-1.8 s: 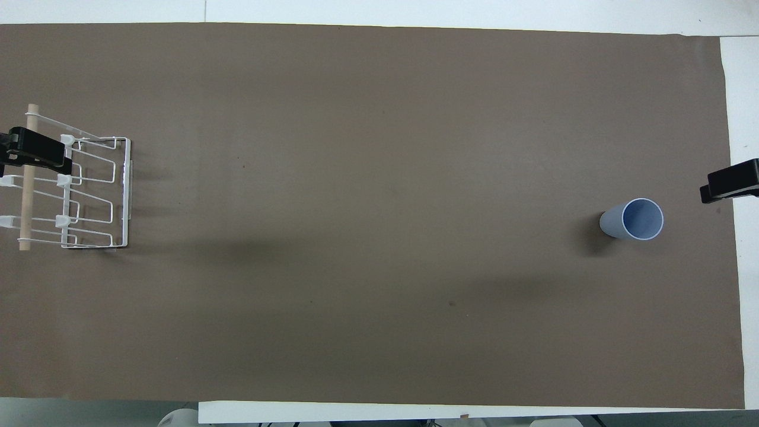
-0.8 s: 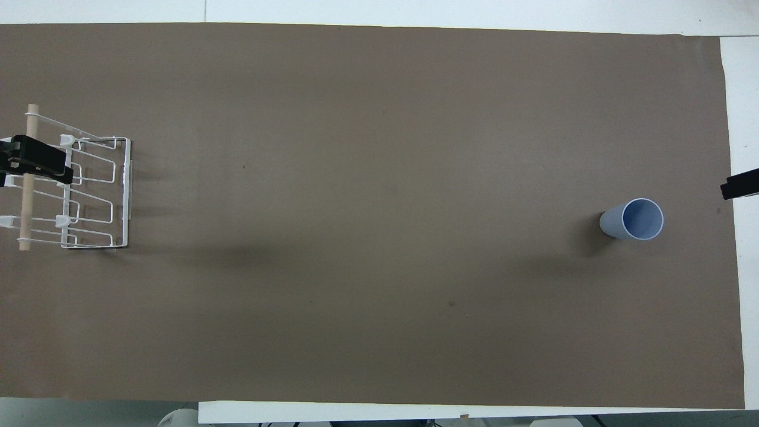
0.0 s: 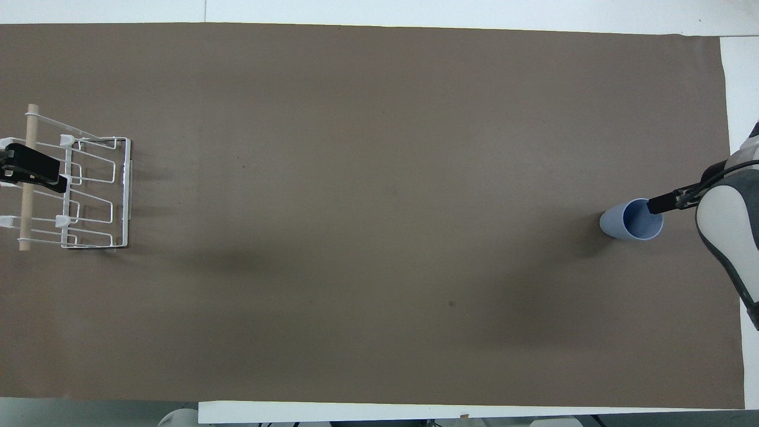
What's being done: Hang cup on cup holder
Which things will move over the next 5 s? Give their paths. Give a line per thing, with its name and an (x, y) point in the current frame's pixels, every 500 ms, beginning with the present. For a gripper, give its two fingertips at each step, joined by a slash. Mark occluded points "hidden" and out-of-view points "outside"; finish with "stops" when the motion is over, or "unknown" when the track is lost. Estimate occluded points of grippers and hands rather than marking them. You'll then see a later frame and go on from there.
light blue cup: (632, 221) (632, 221) (632, 219) (591, 206) (527, 189) (420, 171) (351, 171) (317, 185) (320, 182) (324, 179) (328, 175)
robot's left gripper: (59, 185)/outside (58, 186)/outside (60, 192)/outside (82, 186)/(19, 205) (156, 183)/(107, 227) (206, 178)/(178, 241) (273, 133)/(263, 203) (288, 147)/(280, 210) (290, 152)/(284, 210) (299, 151)/(294, 203) (303, 156)/(301, 196)
robot's right gripper: (696, 196)/(651, 207) (675, 207)/(637, 218) (653, 212)/(645, 215) (652, 212)/(650, 213) (543, 186)/(542, 187) (440, 181)/(438, 180) (363, 186)/(361, 184) (337, 199)/(335, 198) (339, 197)/(337, 195) (340, 196)/(338, 194) (345, 191)/(343, 190)

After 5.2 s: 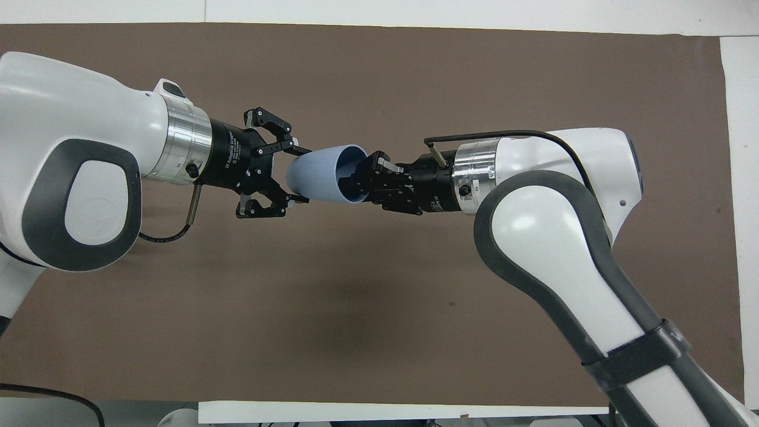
light blue cup: (328, 174) (306, 164) (201, 169) hidden (49, 132) (30, 124) (35, 121) (60, 124) (77, 140) hidden hidden
robot's left gripper: (306, 155)/(304, 196) (279, 144)/(278, 184) (178, 144)/(171, 181) (97, 145)/(82, 181) (50, 121)/(40, 158) (13, 104)/(7, 143) (22, 101)/(19, 139) (50, 102)/(47, 138) (69, 94)/(67, 144) (49, 105)/(53, 155) (12, 106)/outside
robot's right gripper: (348, 196)/(338, 188) (404, 183)/(378, 151) (529, 165)/(497, 146) (646, 179)/(591, 181) outside/(702, 203) outside/(691, 212) stops

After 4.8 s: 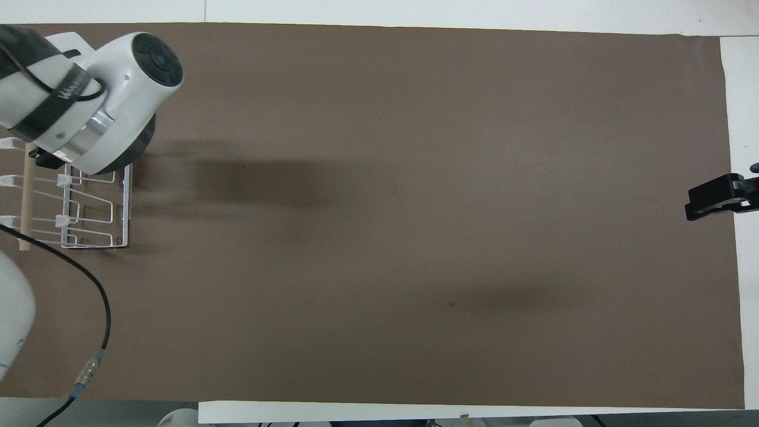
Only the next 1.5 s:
robot's left gripper: (41, 105)/(34, 154) (41, 117)/(3, 157) (76, 147)/(15, 171) (47, 193)/outside

